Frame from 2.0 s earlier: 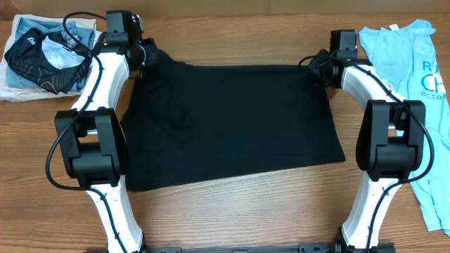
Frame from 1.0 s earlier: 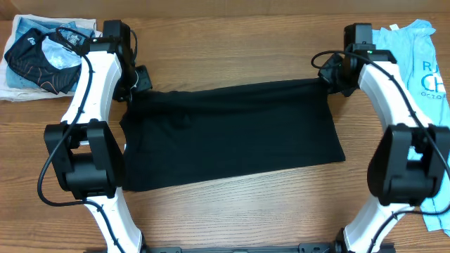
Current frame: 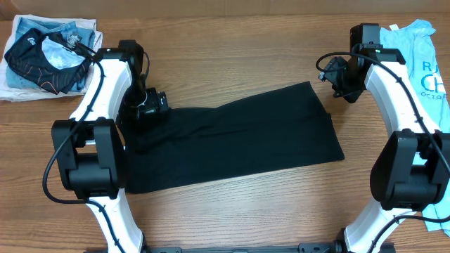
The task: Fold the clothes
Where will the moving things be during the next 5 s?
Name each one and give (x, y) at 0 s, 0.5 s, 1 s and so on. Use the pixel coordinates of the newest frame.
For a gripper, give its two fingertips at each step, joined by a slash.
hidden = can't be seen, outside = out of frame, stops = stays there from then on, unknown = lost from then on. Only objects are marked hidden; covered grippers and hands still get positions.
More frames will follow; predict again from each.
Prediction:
robot's left gripper: (129, 124)/(161, 114) (129, 109)/(160, 100) (130, 113)/(159, 106) (132, 114)/(161, 107) (147, 110)/(147, 110) (143, 116)/(169, 108) (152, 115)/(158, 113) (152, 116)/(168, 110) (162, 113)/(180, 106) (164, 111)/(164, 111) (155, 123)/(155, 123)
robot's right gripper: (323, 79)/(341, 93) (317, 78)/(334, 90) (311, 93)/(320, 98) (313, 98)/(319, 101) (315, 102)/(316, 102) (315, 100)/(316, 100) (315, 99)/(315, 99) (315, 98)/(315, 98) (315, 98)/(315, 98) (315, 99)/(315, 99) (325, 104)/(325, 104)

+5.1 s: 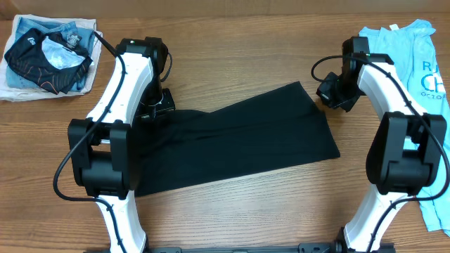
robot's left gripper: (154, 124)/(155, 123) (153, 123)/(155, 123) (153, 123)/(156, 123) (153, 123)/(156, 123) (154, 123)/(156, 123) (154, 123)/(156, 122) (153, 127)/(153, 127) (151, 137)/(151, 137) (154, 157)/(155, 157) (154, 175)/(156, 175) (151, 181)/(153, 181)
robot's right gripper: (324, 103)/(324, 103) (305, 97)/(317, 104) (305, 95)/(317, 100) (303, 98)/(313, 101) (300, 99)/(311, 101) (303, 103)/(307, 104) (308, 102)/(308, 102) (314, 107)/(314, 107) (323, 112)/(323, 112) (327, 119)/(327, 119) (327, 117)/(338, 121)

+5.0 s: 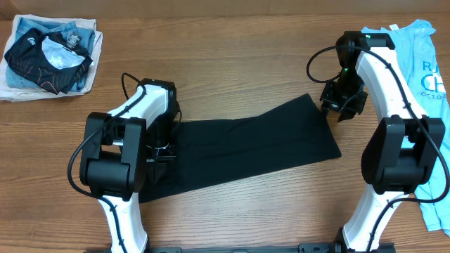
black shirt: (232, 149) (232, 149) (231, 149) (228, 148) (220, 143) (213, 138) (209, 137) (207, 138) (205, 139) stops
robot's left gripper: (151, 181)/(153, 181) (156, 158)/(162, 157) (165, 160)/(165, 160) (163, 162)/(165, 161) (162, 145)/(166, 143) (159, 126)/(160, 126) (127, 132)/(128, 131) (125, 126)/(151, 119) (135, 124)/(141, 122) (135, 140)/(139, 139) (123, 146)/(132, 143)
robot's right gripper: (327, 117)/(338, 121) (319, 108)/(334, 114) (314, 113)/(314, 113) (310, 116)/(310, 116) (317, 116)/(317, 116) (319, 115)/(320, 115) (330, 99)/(331, 99) (298, 95)/(315, 102) (287, 102)/(287, 103) (283, 121)/(283, 121) (286, 121)/(286, 121)

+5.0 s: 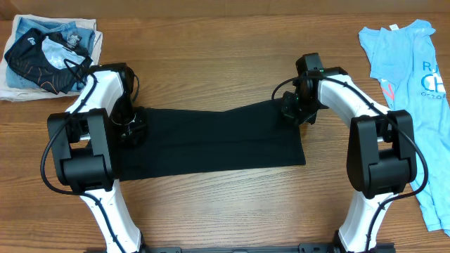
black shirt: (202, 140) (209, 139) (219, 138) (219, 138) (219, 138) (219, 138) (227, 137) (242, 134) (238, 135) (228, 135) (225, 135)
robot's left gripper: (123, 146)/(132, 143) (115, 134)/(124, 130) (97, 125)/(130, 112) (98, 124)/(131, 111) (99, 124)/(132, 110) (99, 124)/(132, 110) (99, 124)/(132, 110) (101, 125)/(133, 112) (104, 131)/(135, 117) stops
robot's right gripper: (286, 121)/(286, 121) (301, 119)/(302, 119) (315, 96)/(342, 110) (331, 102)/(357, 118) (322, 120)/(339, 135) (308, 124)/(319, 138) (311, 138)/(311, 138) (340, 128)/(340, 129) (320, 127)/(321, 127) (290, 129)/(295, 130) (276, 132)/(285, 133)

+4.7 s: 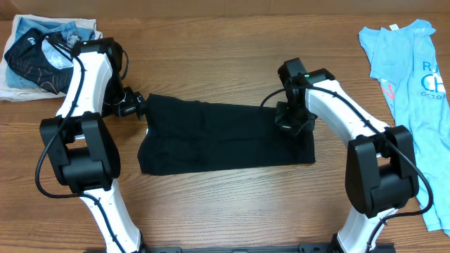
robot's right gripper: (285, 130)/(289, 131) (275, 133)/(286, 135) (279, 98)/(308, 107) (322, 98)/(331, 103) (307, 117)/(311, 119) (271, 113)/(275, 115) (297, 103)/(302, 105) (281, 127)/(285, 129) (268, 136)/(268, 136) (294, 100)/(300, 104) (267, 116)/(267, 116)

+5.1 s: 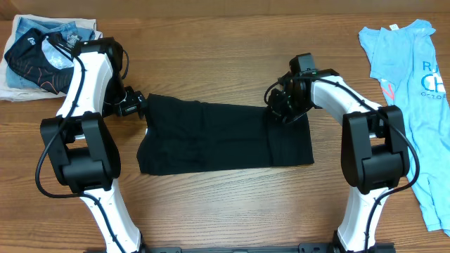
black shirt: (225, 135) (225, 135) (225, 135) (225, 135) (223, 135) (233, 132) (255, 128) (255, 127) (244, 127) stops
robot's right gripper: (264, 119)/(265, 119) (302, 87)/(330, 101) (316, 113)/(340, 124) (305, 125)/(320, 135) (296, 132)/(304, 141) (294, 141)/(294, 141) (327, 132)/(327, 133) (320, 127)/(321, 127) (286, 130)/(291, 131) (266, 130)/(285, 133) (277, 102)/(277, 102)

